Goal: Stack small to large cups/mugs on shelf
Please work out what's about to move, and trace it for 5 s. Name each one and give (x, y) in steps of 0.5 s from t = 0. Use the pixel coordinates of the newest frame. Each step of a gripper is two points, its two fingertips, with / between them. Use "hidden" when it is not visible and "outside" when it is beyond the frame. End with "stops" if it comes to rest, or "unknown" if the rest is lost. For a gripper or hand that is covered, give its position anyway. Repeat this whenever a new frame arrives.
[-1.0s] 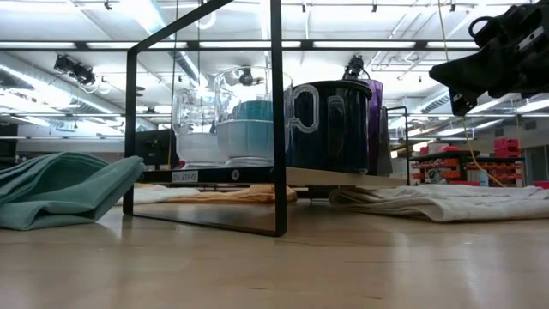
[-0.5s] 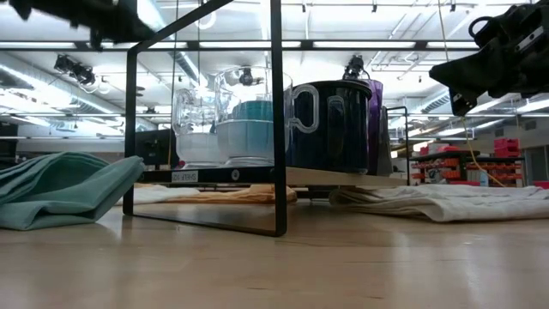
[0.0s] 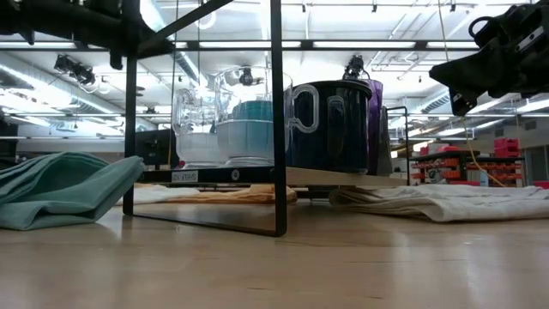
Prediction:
robot's left gripper: (175, 50)/(177, 47) (185, 44)/(186, 39) (162, 12)/(162, 8) (136, 6)/(134, 2) (128, 15)/(126, 13) (130, 20)/(129, 18) (132, 33)/(130, 31) (131, 62)/(131, 62) (134, 65)/(133, 65) stops

